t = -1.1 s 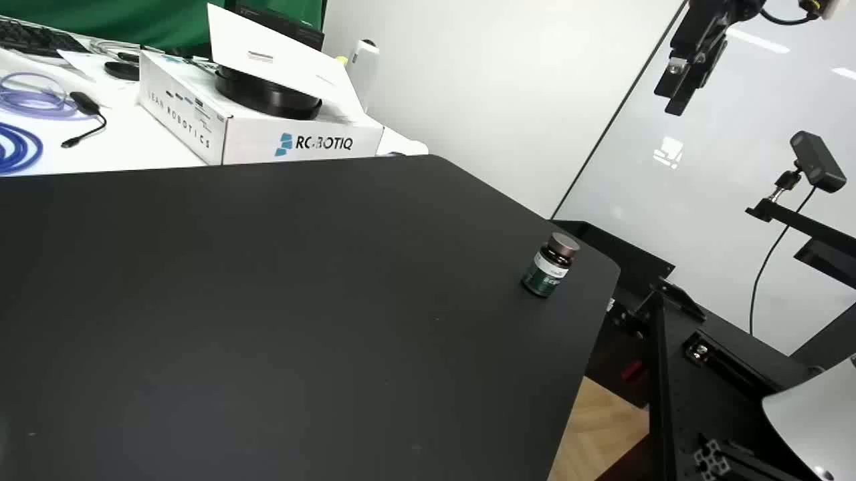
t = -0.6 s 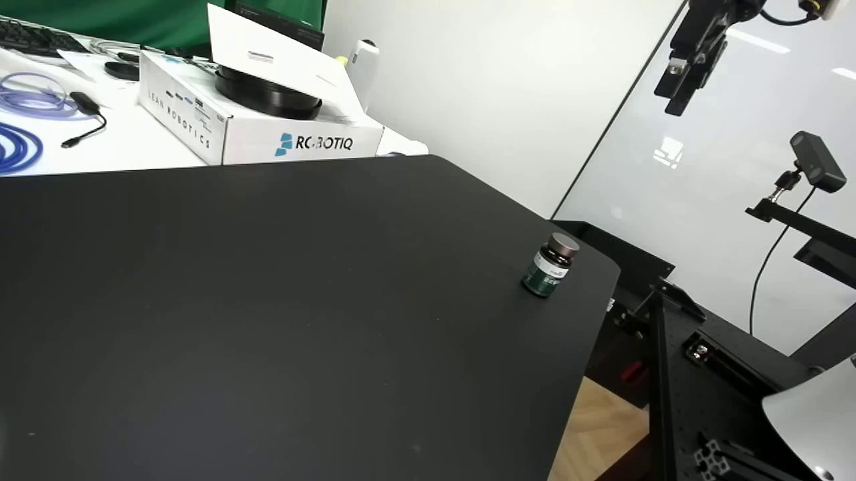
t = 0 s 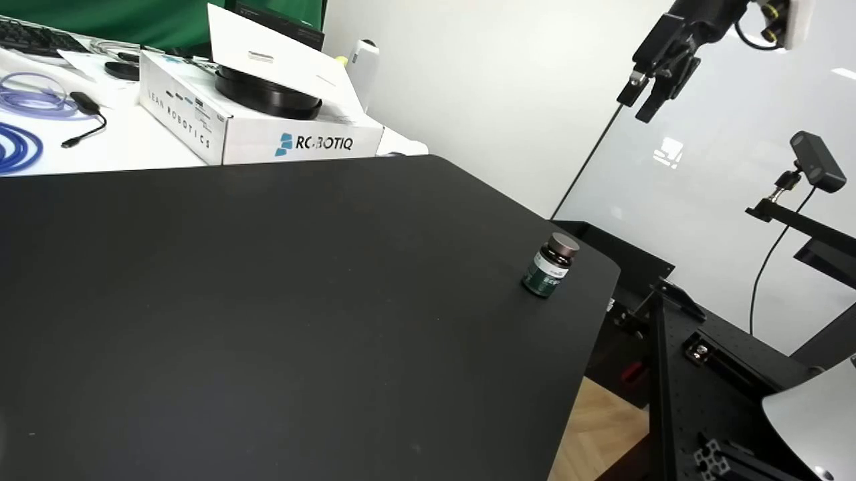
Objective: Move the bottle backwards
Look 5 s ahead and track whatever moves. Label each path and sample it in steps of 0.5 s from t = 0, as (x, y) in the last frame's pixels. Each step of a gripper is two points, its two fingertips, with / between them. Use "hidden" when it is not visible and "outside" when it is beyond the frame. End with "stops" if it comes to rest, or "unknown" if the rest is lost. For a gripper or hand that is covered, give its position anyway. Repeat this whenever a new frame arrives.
gripper: (639, 118)/(623, 104) (627, 156)/(606, 147) (606, 174)/(581, 168) (586, 200)/(559, 197) (584, 205)/(557, 203) (586, 216)/(561, 215) (577, 225)/(555, 223) (570, 232)/(549, 233) (569, 240)/(548, 242) (561, 246)/(548, 247) (556, 237)/(542, 238)

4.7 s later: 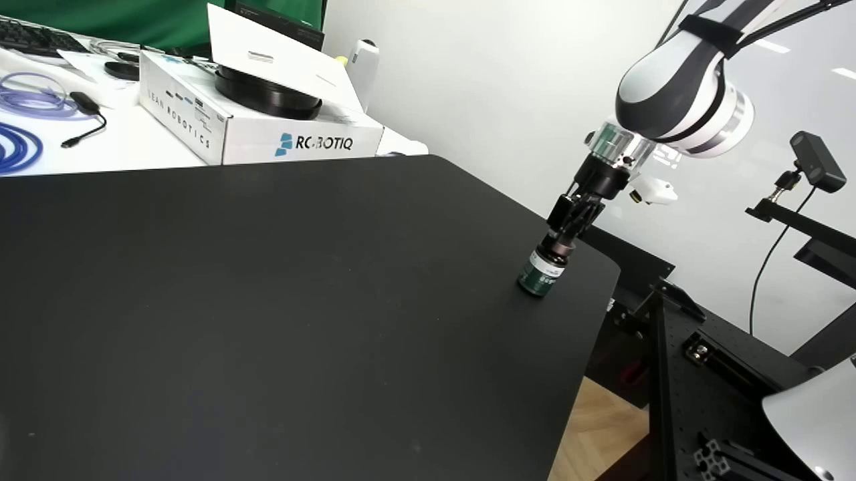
small green-labelled bottle: (546, 266) (533, 245) (509, 219) (479, 192) (469, 184) (459, 175) (436, 160) (413, 156) (405, 162) (402, 168) (399, 173)
gripper: (560, 245)/(547, 246) (550, 224)/(537, 225) (525, 195)/(512, 197) (493, 166)/(478, 168) (493, 169)/(478, 171) (486, 166)/(471, 167) (452, 135)/(435, 134) (425, 136)/(408, 136) (418, 142)/(401, 142) (417, 150)/(399, 150) (413, 156)/(396, 156)

